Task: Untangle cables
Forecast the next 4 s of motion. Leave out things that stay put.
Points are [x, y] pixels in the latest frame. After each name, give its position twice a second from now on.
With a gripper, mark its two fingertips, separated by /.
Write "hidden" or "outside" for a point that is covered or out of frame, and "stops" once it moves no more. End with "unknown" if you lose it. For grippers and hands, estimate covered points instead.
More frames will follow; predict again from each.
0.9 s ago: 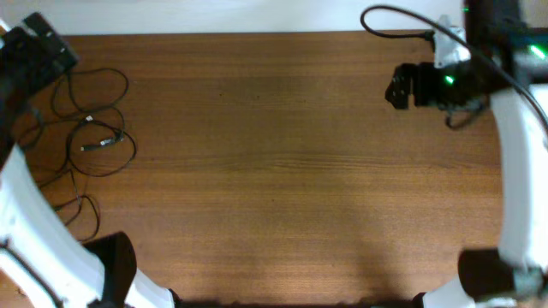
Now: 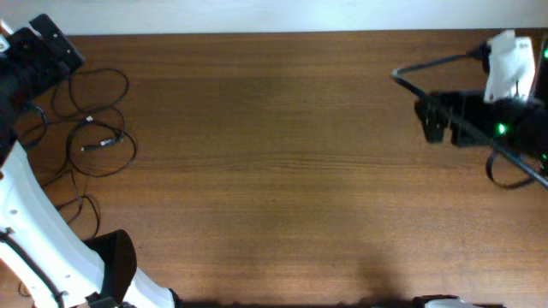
robot's left gripper: [10, 77]/[65, 39] [12, 77]/[66, 39] [11, 76]/[66, 39] [11, 76]/[66, 39] [99, 91]/[152, 75] [151, 176]/[199, 179] [152, 187]/[198, 189] [152, 187]/[198, 189] unknown
robot's right gripper: [416, 102]/[474, 98] [402, 141]/[454, 134] [393, 186]/[435, 187] stops

